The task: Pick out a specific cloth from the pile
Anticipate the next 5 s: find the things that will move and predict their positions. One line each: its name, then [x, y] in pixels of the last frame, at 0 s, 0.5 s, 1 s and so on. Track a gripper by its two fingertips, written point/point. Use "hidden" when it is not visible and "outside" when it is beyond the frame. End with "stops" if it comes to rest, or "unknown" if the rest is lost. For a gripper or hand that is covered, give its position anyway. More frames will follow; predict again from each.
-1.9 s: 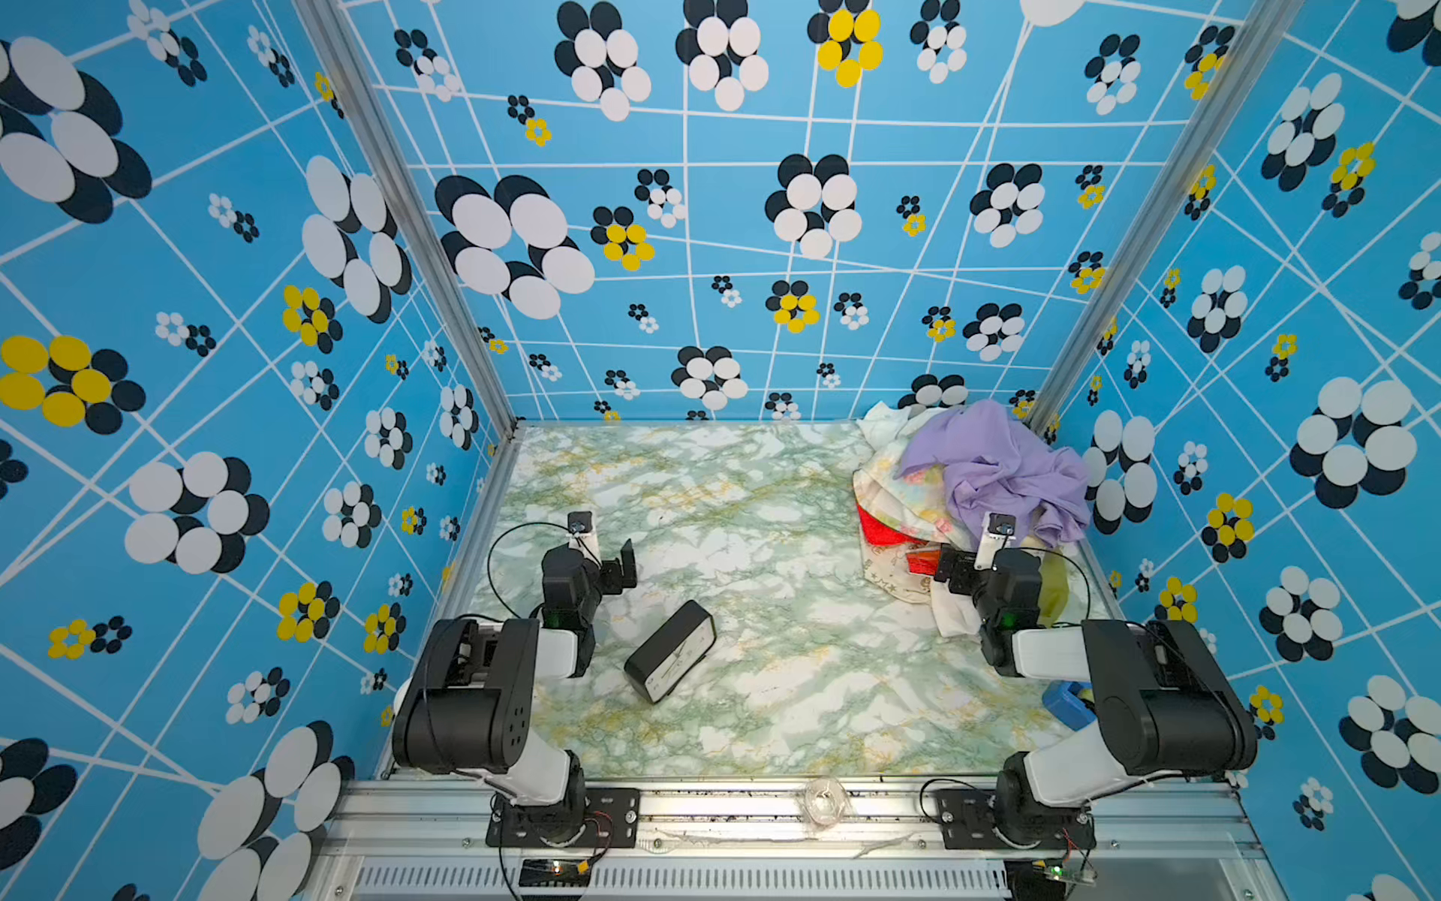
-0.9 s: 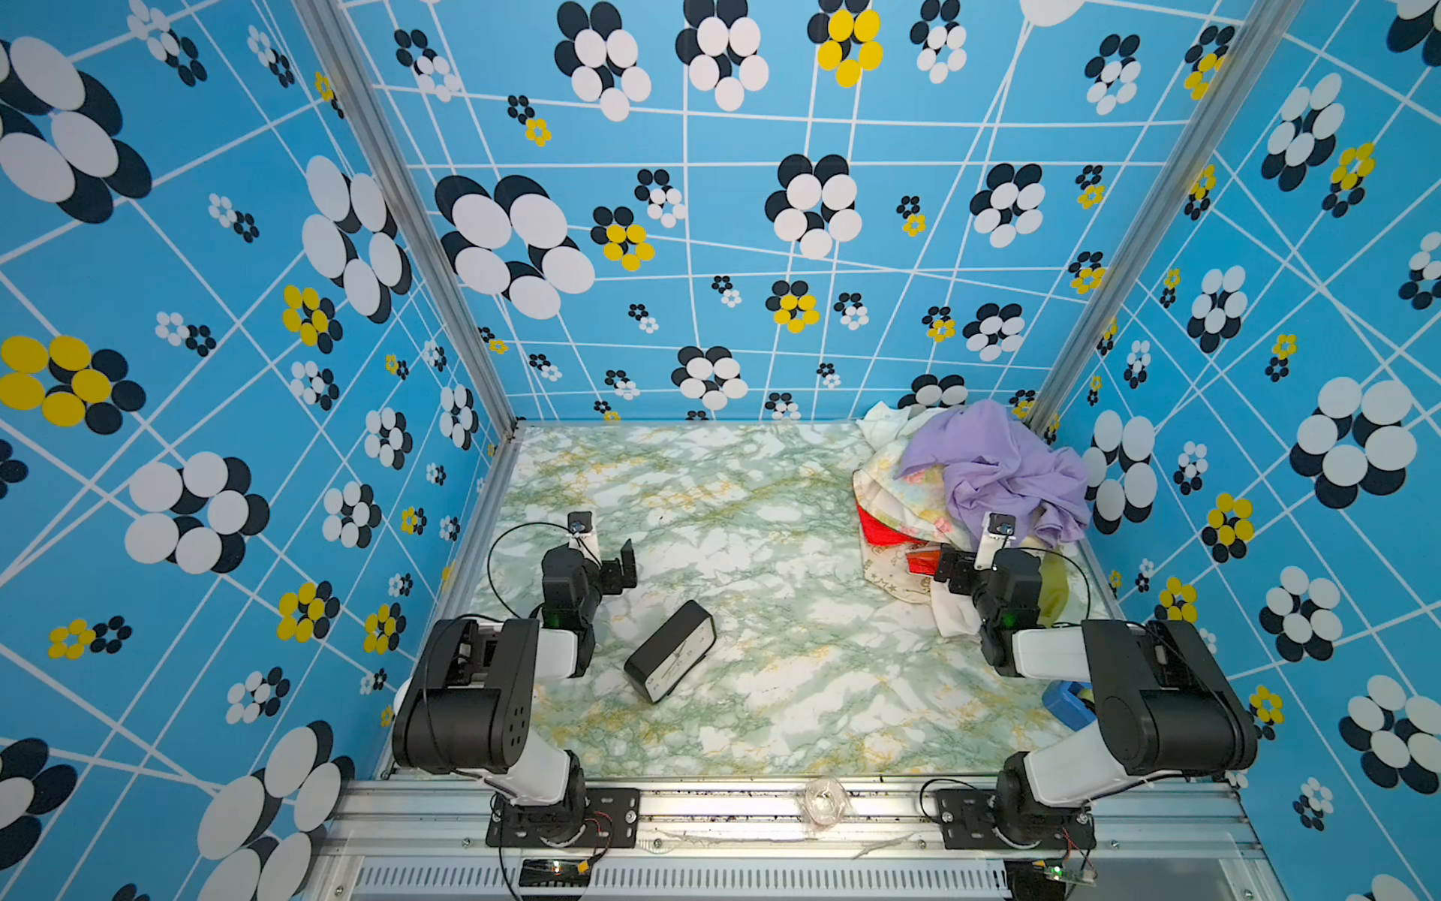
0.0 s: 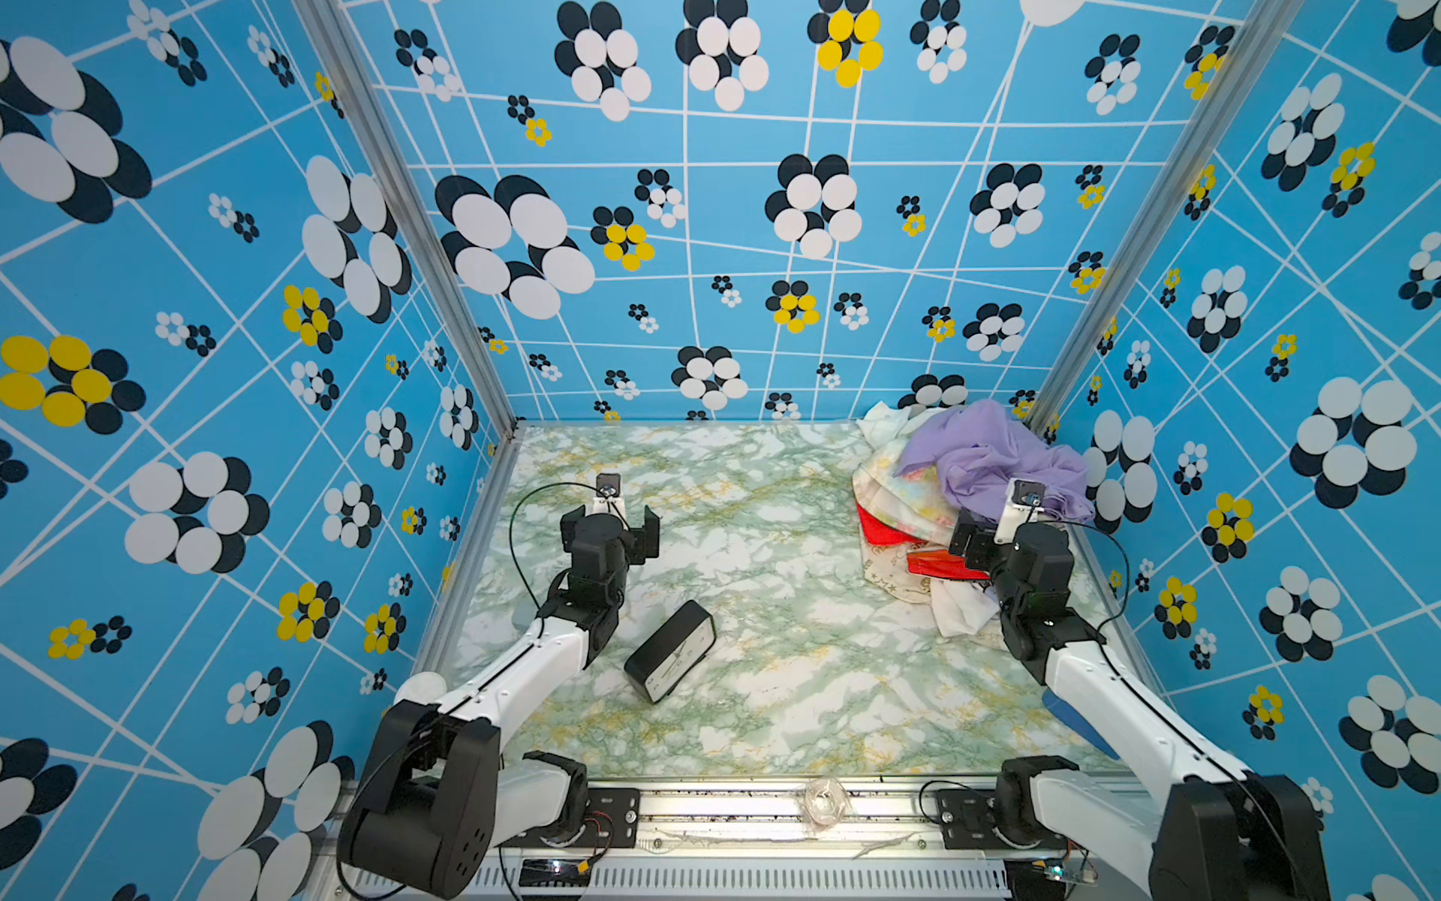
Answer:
robot's left gripper: [587, 504]/[645, 506] [602, 491]/[665, 490] [611, 511]/[674, 511] [628, 513]/[689, 514] [650, 511]/[709, 514] [705, 499]/[751, 517] [728, 505]/[759, 529] [731, 508]/[759, 533] stops
robot's right gripper: [963, 512]/[1025, 520] [940, 501]/[1002, 501] [884, 489]/[926, 480] [882, 505]/[912, 496] [895, 494]/[925, 487] [910, 483]/[941, 481] [946, 476]/[977, 477] [945, 481]/[983, 484] [886, 483]/[927, 477] [891, 520]/[928, 509] [883, 531]/[927, 514]

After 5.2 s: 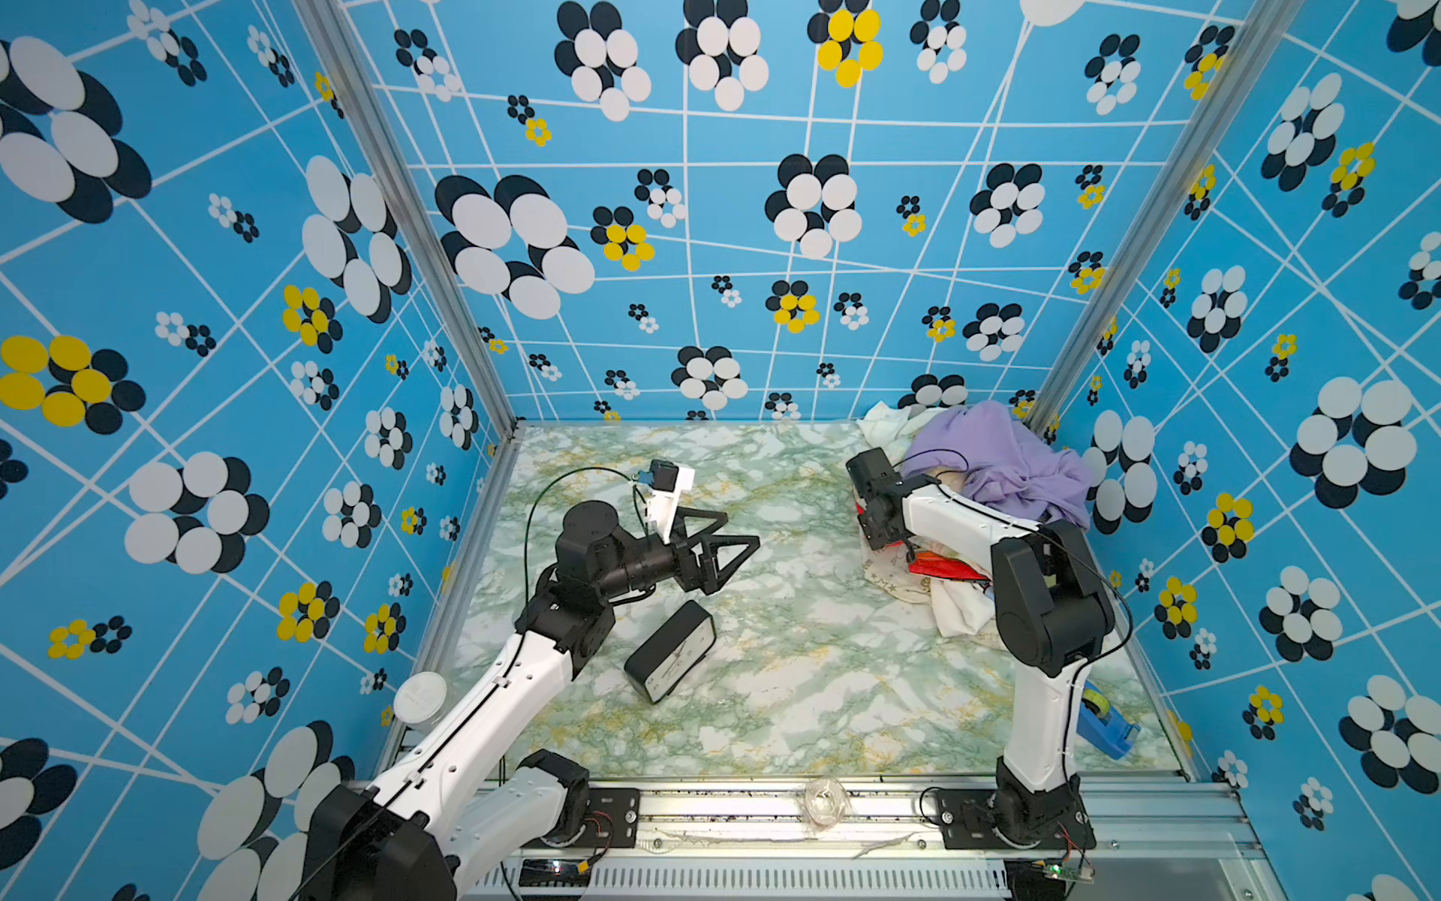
pastel floral cloth: [921, 505] [921, 505] [923, 502] [925, 502] [928, 502] [930, 500] [932, 498] [931, 495] [926, 484] [919, 463] [914, 443]
purple cloth: [997, 473] [997, 473] [997, 473] [997, 473] [997, 473] [1000, 473] [1003, 475] [1004, 478] [1001, 489] [996, 505] [990, 513]
robot's right gripper: [886, 531]/[928, 514] [893, 522]/[929, 507] [904, 518]/[928, 509] [906, 509]/[931, 501] [917, 507]/[931, 504] [927, 501]/[928, 501] [931, 477]/[932, 477] [938, 462]/[939, 462] [936, 431]/[938, 430] [951, 391]/[952, 391] [952, 360]/[953, 360]

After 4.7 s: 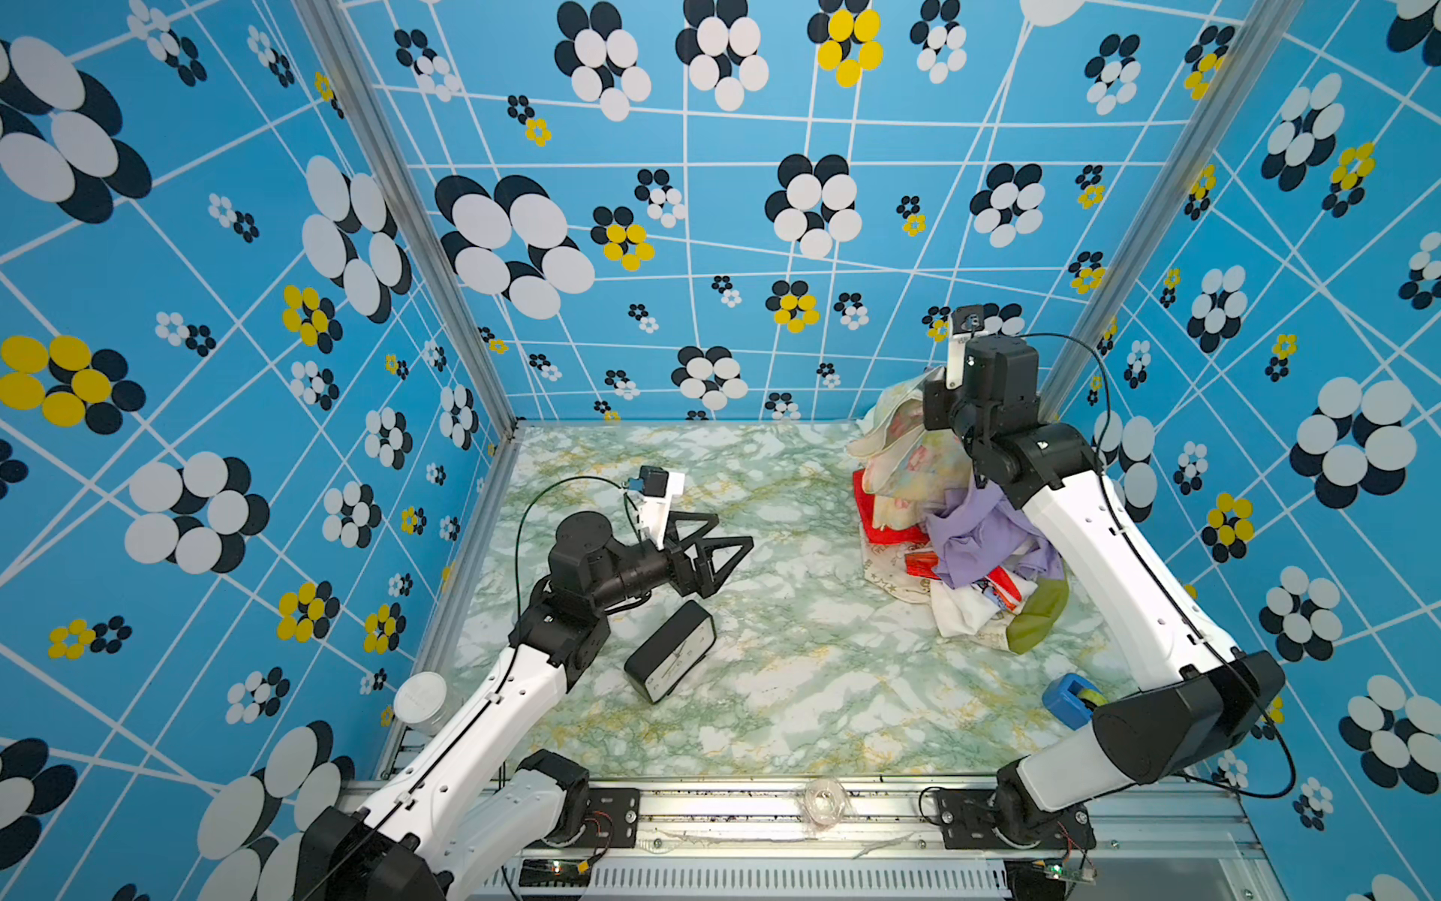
pastel floral cloth: [916, 453] [912, 437] [901, 427] [887, 416] [857, 405] [792, 411] [684, 448] [660, 475] [649, 498] [638, 509] [635, 509]
purple cloth: [993, 511] [988, 514] [987, 511] [985, 509] [976, 509] stops
robot's left gripper: [719, 517]/[750, 541] [719, 517]/[750, 541] [719, 518]/[750, 542] [715, 517]/[747, 543] [711, 517]/[744, 545] [701, 522]/[735, 555] [689, 530]/[725, 566] [682, 540]/[718, 578] stops
robot's right gripper: [950, 375]/[951, 375] [951, 354]/[952, 354] [942, 345]/[943, 345] [931, 325]/[932, 325] [893, 305]/[894, 305] [795, 312]/[795, 312] [693, 370]/[694, 370] [629, 423]/[630, 423] [620, 450]/[620, 451] [621, 480]/[622, 481] [614, 484]/[635, 498]

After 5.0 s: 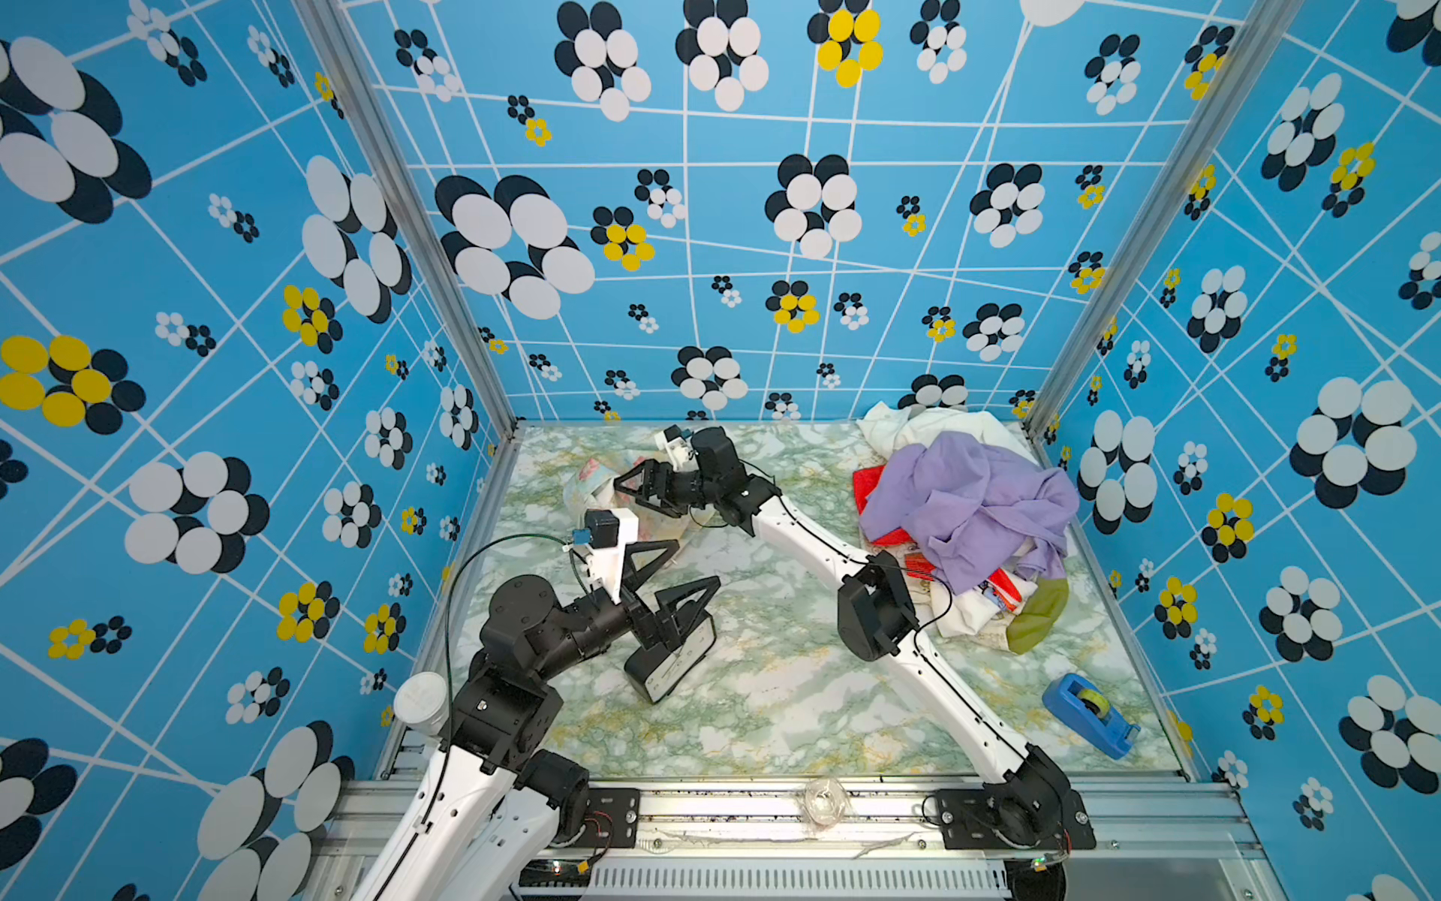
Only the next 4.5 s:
robot's left gripper: [682, 543]/[719, 580] [678, 545]/[715, 584] [671, 546]/[712, 578] [610, 533]/[667, 537] [554, 563]/[610, 555] [556, 541]/[611, 536] [567, 547]/[622, 545] stops
robot's right gripper: [613, 484]/[635, 499] [609, 470]/[632, 485] [646, 467]/[677, 477] [807, 477]/[848, 479] [911, 534]/[967, 534] [949, 536]/[1005, 542] stops

